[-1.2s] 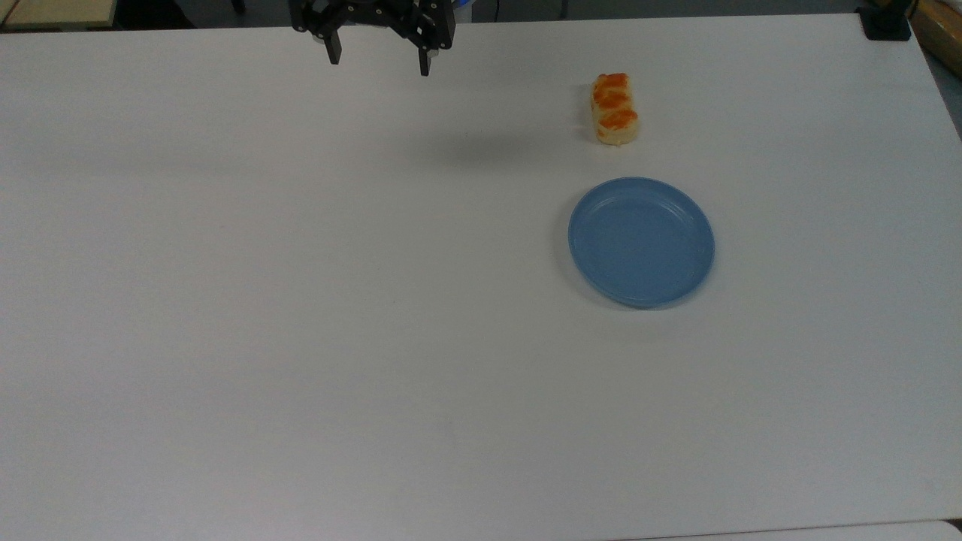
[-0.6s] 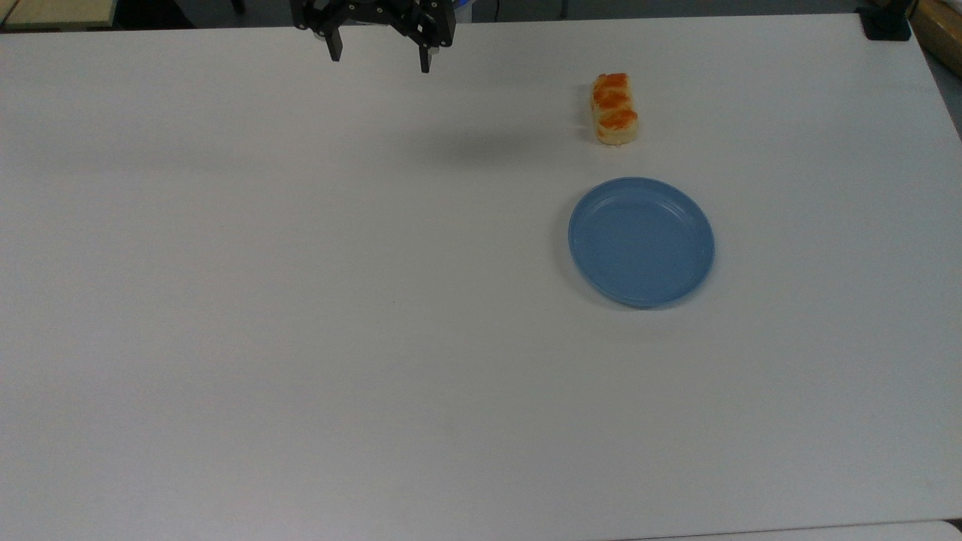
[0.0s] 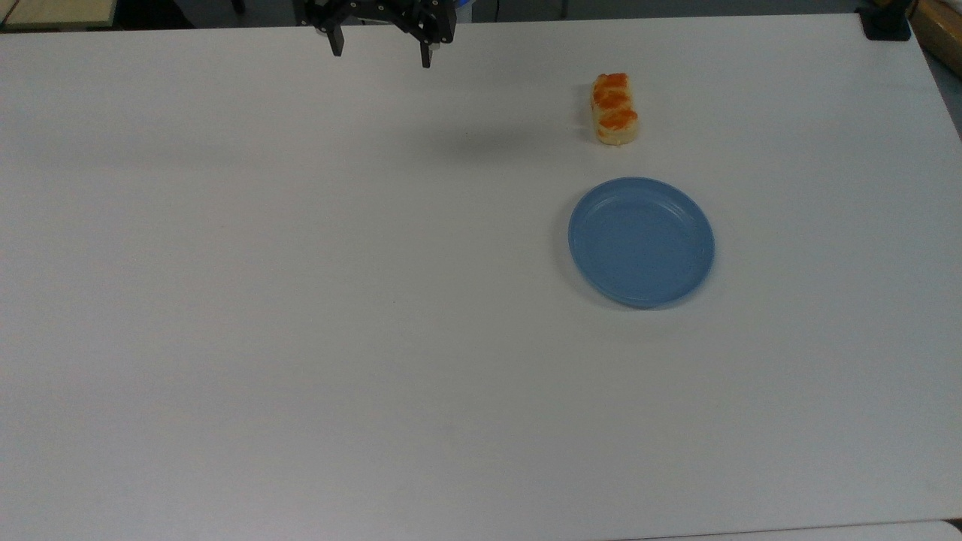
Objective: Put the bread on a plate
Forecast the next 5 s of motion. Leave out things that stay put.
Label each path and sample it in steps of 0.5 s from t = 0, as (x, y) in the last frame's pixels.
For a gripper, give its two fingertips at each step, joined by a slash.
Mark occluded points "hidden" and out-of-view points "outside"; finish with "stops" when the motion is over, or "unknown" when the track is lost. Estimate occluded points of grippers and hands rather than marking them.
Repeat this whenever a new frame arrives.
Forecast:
golden bread loaf: (615, 110) (615, 110) (615, 110) (615, 110) (615, 110) (615, 111) (618, 117) (619, 144) (617, 189) (624, 219) (627, 221)
gripper: (337, 53)/(422, 67) (351, 55)/(435, 68) (440, 85)/(516, 93) (566, 68)/(634, 70) (608, 86)/(670, 88) (587, 101)/(642, 105) (597, 116)/(626, 118) (596, 150)/(631, 151) (588, 195)/(632, 200) (599, 220)/(655, 231) (582, 140)/(656, 152)

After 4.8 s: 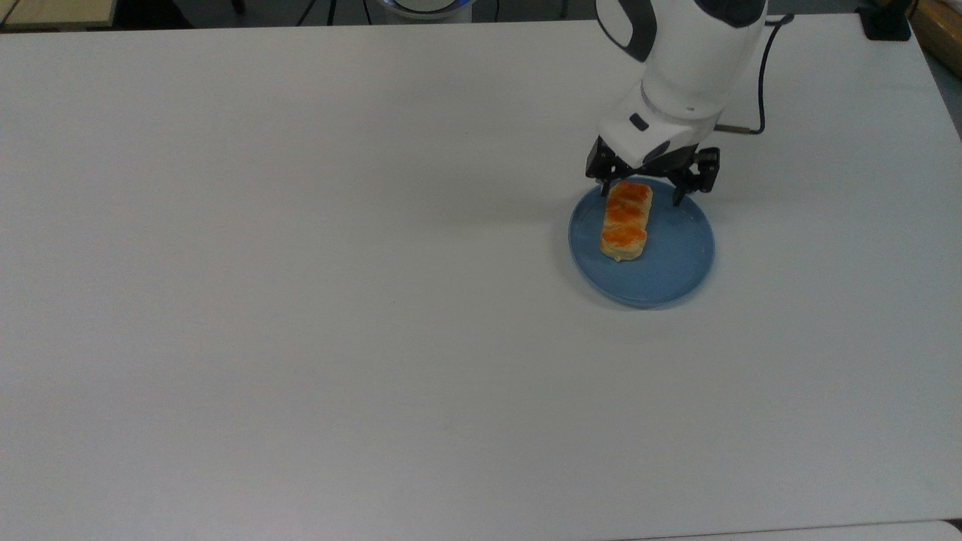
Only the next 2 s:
gripper: (605, 197)/(672, 208) (472, 70)/(555, 79) (304, 32)/(391, 41) (275, 25)/(364, 37) (257, 21)/(345, 35)

